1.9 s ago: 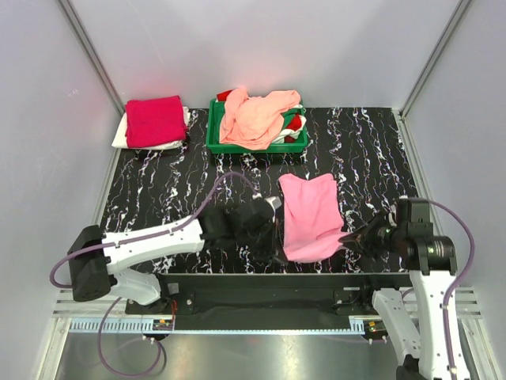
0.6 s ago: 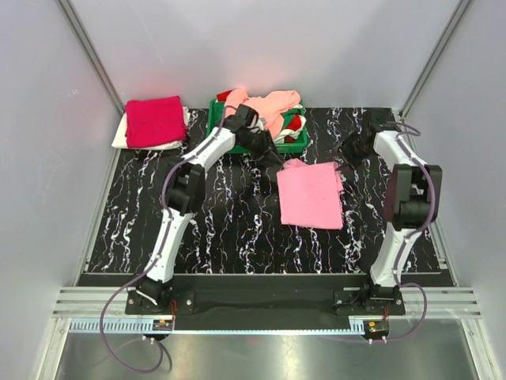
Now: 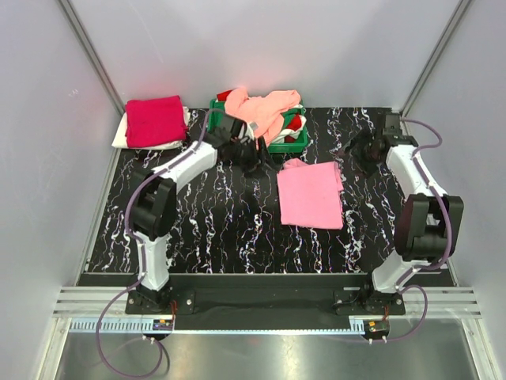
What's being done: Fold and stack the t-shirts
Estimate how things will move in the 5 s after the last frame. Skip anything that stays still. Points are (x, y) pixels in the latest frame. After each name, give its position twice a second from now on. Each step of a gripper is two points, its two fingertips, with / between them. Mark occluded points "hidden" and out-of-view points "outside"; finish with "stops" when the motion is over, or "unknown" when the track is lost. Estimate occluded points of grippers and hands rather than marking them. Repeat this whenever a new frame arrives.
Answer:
pink t-shirt: (310, 195) (310, 195) (300, 215) (292, 235) (292, 235) (292, 235) (292, 235) (300, 223) (304, 219) stops
robot's left gripper: (268, 177)/(278, 171) (281, 207)/(291, 202) (278, 231)/(280, 230) (241, 242)/(262, 237) (243, 224)/(259, 217) (257, 210)/(265, 207) (262, 208)/(269, 204) (270, 179)/(271, 179) (270, 188)/(276, 186) (264, 202)/(281, 196) (284, 197)/(285, 196)
robot's right gripper: (337, 156)/(351, 173) (331, 185)/(347, 200) (310, 207)/(322, 214) (312, 207)/(332, 217) (306, 200)/(324, 208) (307, 199)/(318, 204) (306, 207)/(306, 207) (313, 187)/(313, 187) (327, 201)/(327, 201) (326, 198)/(326, 198) (326, 197)/(326, 197)

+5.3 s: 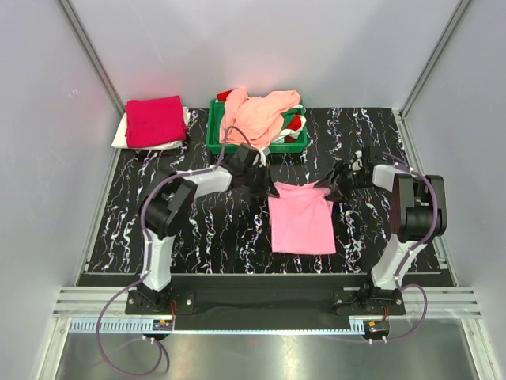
pink t-shirt: (301, 218) (233, 187) (190, 160) (169, 133) (168, 115) (163, 112) (158, 111) stops
robot's left gripper: (277, 195)/(277, 194) (217, 161)/(217, 161) (183, 130)/(184, 130) (158, 108)/(158, 108) (149, 88)/(150, 88) (140, 82)/(141, 82) (130, 89)/(136, 86) (117, 111)/(136, 99) (102, 117)/(118, 100) (125, 140)/(135, 121) (126, 156)/(135, 136)
robot's right gripper: (316, 186)/(325, 198) (322, 182)/(335, 195) (319, 195)/(332, 208) (313, 204)/(326, 217) stops

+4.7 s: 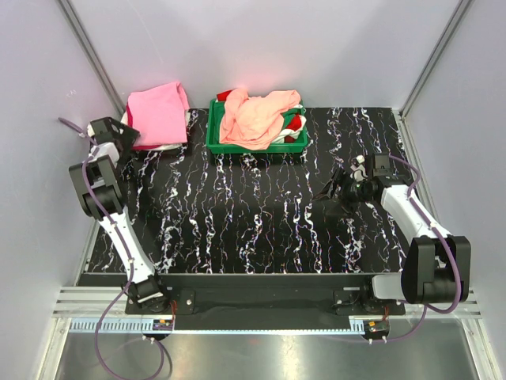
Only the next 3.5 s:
pink t-shirt: (158, 114) (158, 114) (156, 116) (151, 124) stops
folded red t-shirt: (155, 123) (155, 122) (153, 125) (149, 133) stops
folded white t-shirt: (152, 129) (152, 129) (151, 131) (146, 139) stops
robot's left gripper: (127, 156)/(136, 136) (130, 149)/(136, 135) (133, 144)/(134, 142) (119, 161)/(129, 140) (130, 88)/(144, 69) (169, 110)/(179, 94) (166, 92)/(178, 77) (143, 96)/(161, 79)
robot's right gripper: (313, 200)/(326, 213) (312, 202)/(325, 215) (312, 202)/(325, 215) (313, 203)/(325, 216) (313, 204)/(325, 217) (312, 206)/(325, 219) (312, 208)/(325, 221) (321, 191)/(335, 203)

